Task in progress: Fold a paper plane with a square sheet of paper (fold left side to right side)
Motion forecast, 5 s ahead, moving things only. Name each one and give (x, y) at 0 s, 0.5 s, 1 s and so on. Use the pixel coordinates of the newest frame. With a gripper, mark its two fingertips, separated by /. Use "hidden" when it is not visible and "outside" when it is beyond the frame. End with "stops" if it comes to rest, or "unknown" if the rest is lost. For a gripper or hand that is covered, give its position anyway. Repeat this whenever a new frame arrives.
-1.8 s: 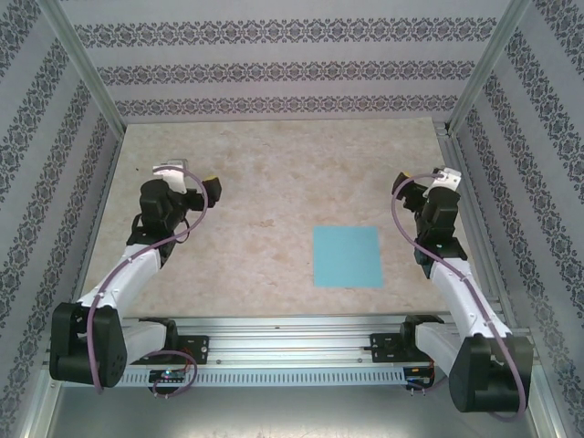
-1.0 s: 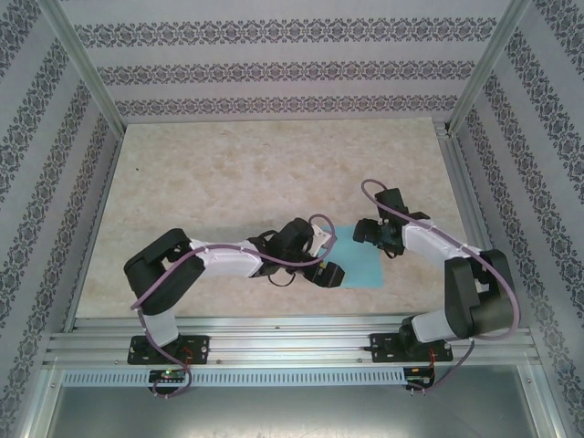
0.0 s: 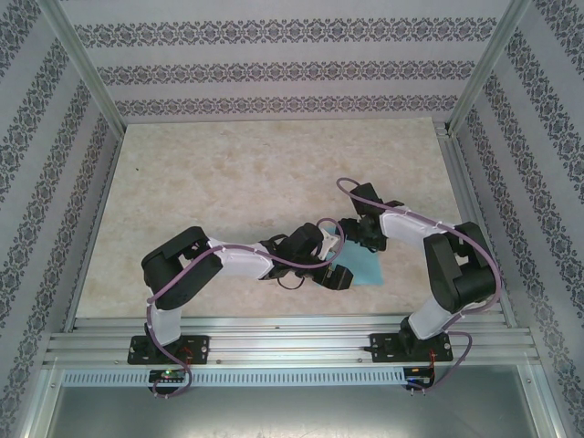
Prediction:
light blue paper sheet: (346, 255) (343, 254) (339, 254) (336, 253) (336, 253) (336, 252) (337, 253) (339, 245) (330, 222) (299, 197) (305, 194)
robot's left gripper: (332, 274)/(351, 282) (331, 273)/(351, 281) (309, 251)/(327, 253) (306, 257)/(323, 255) (301, 256)/(318, 251) (307, 253)/(321, 248) (310, 252)/(317, 250) (318, 245)/(318, 245) (314, 219)/(314, 219) (282, 208)/(283, 209) (273, 209)/(273, 210)
robot's right gripper: (341, 239)/(368, 245) (338, 240)/(360, 245) (338, 238)/(360, 245) (337, 238)/(360, 245) (337, 237)/(360, 245) (336, 237)/(360, 245) (337, 236)/(360, 245) (355, 228)/(382, 238) (356, 205)/(381, 211) (336, 199)/(347, 193) (338, 195)/(338, 184)

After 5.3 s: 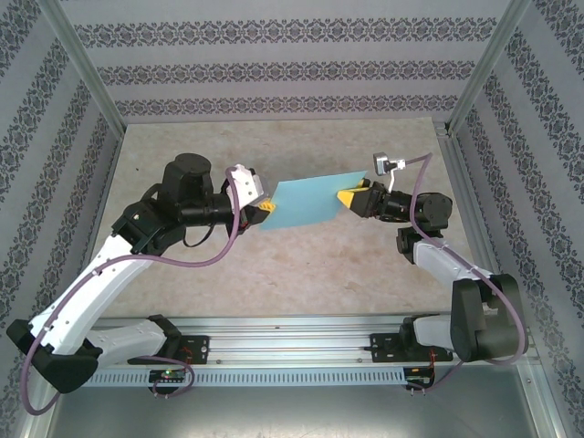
light blue paper sheet: (310, 199) (305, 207) (295, 224) (285, 241) (293, 236) (297, 233) (296, 234) (296, 234) (294, 238) stops
robot's left gripper: (274, 208)/(274, 208) (268, 200)/(268, 200) (263, 222)/(264, 222) (263, 237)/(263, 237) (271, 232)/(272, 232) (274, 228)/(274, 228) (274, 230)/(274, 229) (272, 230)/(273, 229) (272, 230)/(273, 230) (242, 206)/(256, 201) (226, 229)/(237, 222)
robot's right gripper: (339, 195)/(336, 188) (336, 192)/(336, 192) (314, 204)/(315, 204) (317, 212)/(328, 218) (285, 242)/(300, 242) (269, 257)/(288, 253) (270, 253)/(282, 251) (268, 253)/(277, 251) (272, 253)/(272, 253) (268, 250)/(268, 250) (275, 242)/(275, 242)

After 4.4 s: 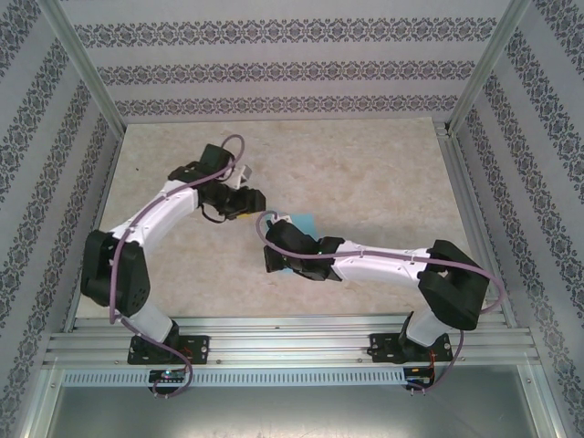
robot's left gripper: (253, 215)/(265, 211) (223, 222)/(234, 215) (250, 234)/(264, 227) (273, 239)/(288, 233) (279, 239)/(292, 235) (283, 238)/(295, 234) (283, 239)/(296, 236) stops
robot's right gripper: (268, 253)/(268, 253) (271, 240)/(271, 240) (294, 243)/(294, 243) (306, 248)/(306, 248) (310, 251)/(310, 251) (315, 245)/(324, 249) (329, 242)/(337, 247) stops

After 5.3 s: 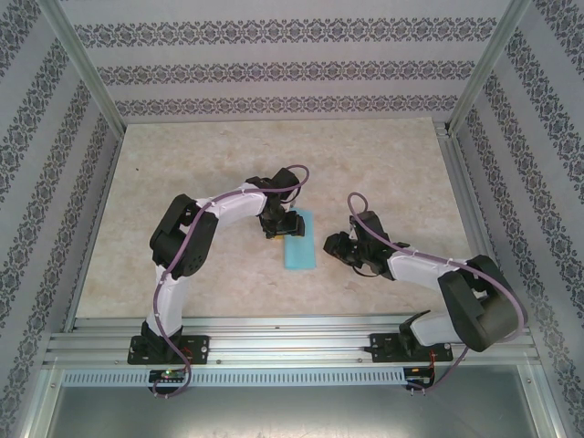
robot's left gripper: (283, 239)/(299, 238) (283, 239)/(299, 238) (283, 239)/(299, 238) (283, 239)/(299, 238) (283, 239)/(299, 238) (283, 239)/(298, 238) (283, 238)/(300, 237) (275, 218)/(290, 215) (299, 230)/(307, 227) (295, 241)/(304, 239) (293, 242)/(302, 241)
robot's right gripper: (325, 247)/(331, 251) (321, 251)/(327, 254) (321, 251)/(326, 254) (313, 250)/(315, 252) (309, 250)/(310, 251) stops

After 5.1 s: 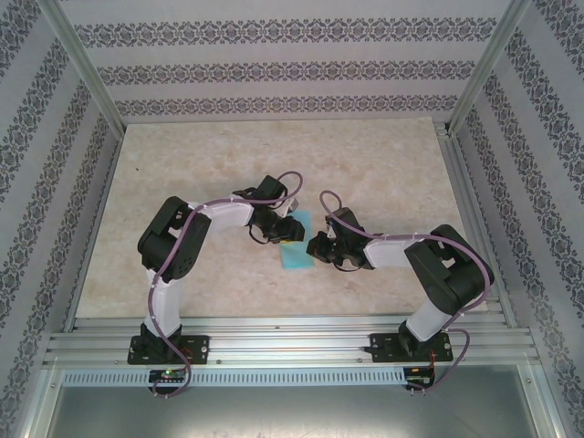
robot's left gripper: (293, 243)/(302, 242) (293, 243)/(302, 242) (293, 243)/(302, 242) (293, 243)/(302, 242) (292, 241)/(302, 240) (287, 229)/(298, 227) (280, 214)/(291, 211) (269, 207)/(280, 204) (283, 228)/(291, 226) (285, 234)/(293, 232) (285, 235)/(293, 233)
robot's right gripper: (307, 252)/(308, 252) (302, 242)/(304, 243) (301, 256)/(304, 257) (305, 263)/(307, 264) (305, 263)/(307, 264) (304, 263)/(306, 264) (304, 263)/(306, 264) (303, 263)/(306, 264) (303, 263)/(305, 263) (302, 261)/(305, 263) (302, 216)/(304, 217)

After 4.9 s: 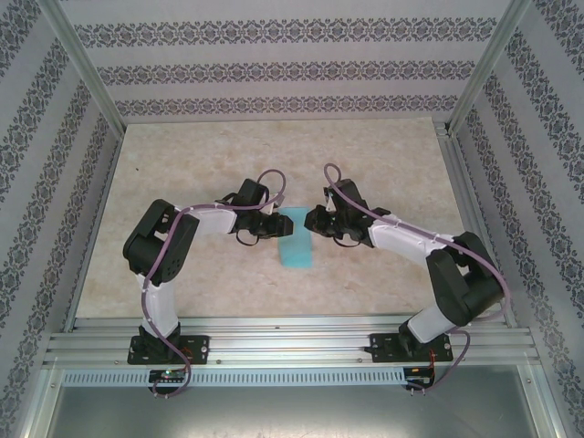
robot's left gripper: (285, 235)/(293, 233) (285, 235)/(293, 233) (285, 235)/(294, 235) (289, 248)/(298, 250) (294, 258)/(304, 261) (302, 268)/(311, 273) (300, 256)/(309, 261) (261, 227)/(272, 224) (271, 227)/(279, 223) (285, 227)/(292, 224) (285, 227)/(292, 224)
robot's right gripper: (305, 226)/(307, 227) (294, 215)/(296, 216) (296, 219)/(297, 220) (296, 220)/(298, 220) (296, 220)/(298, 221) (296, 220)/(298, 221) (295, 219)/(298, 220) (301, 207)/(311, 210) (318, 247)/(325, 249) (296, 255)/(301, 256) (288, 268)/(293, 270)

